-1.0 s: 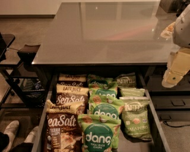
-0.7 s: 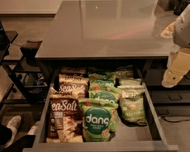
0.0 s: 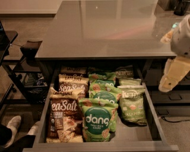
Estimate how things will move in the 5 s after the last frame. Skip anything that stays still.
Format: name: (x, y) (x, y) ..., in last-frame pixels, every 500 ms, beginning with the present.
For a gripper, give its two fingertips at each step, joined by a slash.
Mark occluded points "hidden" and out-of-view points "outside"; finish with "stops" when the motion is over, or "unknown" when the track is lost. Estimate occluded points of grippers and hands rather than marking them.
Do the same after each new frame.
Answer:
robot gripper: (163, 90)/(162, 41) (158, 101)/(162, 56) (156, 105)/(161, 61) (149, 109)/(159, 68) (142, 112)/(154, 74) (136, 114)/(148, 79) (132, 118)/(144, 86) (126, 118)/(141, 87) (121, 117)/(138, 88) (120, 112)/(133, 90) (120, 106)/(128, 93)

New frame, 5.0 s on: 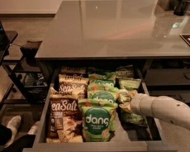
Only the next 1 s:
green Kettle jalapeno chip bag: (132, 107) (131, 107) (132, 100)
robot gripper: (120, 106)/(128, 93) (123, 102)/(126, 95) (126, 95)/(130, 89)

